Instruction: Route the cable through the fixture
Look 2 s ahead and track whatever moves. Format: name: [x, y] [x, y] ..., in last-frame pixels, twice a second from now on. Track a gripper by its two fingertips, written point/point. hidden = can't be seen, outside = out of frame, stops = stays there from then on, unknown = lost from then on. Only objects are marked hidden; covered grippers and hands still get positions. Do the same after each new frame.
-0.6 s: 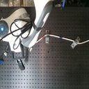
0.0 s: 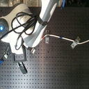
robot's right gripper: [21, 38]/[21, 37] [25, 40]/[25, 38] [24, 42]/[24, 40] [21, 41]/[21, 40] [21, 43]/[21, 42]

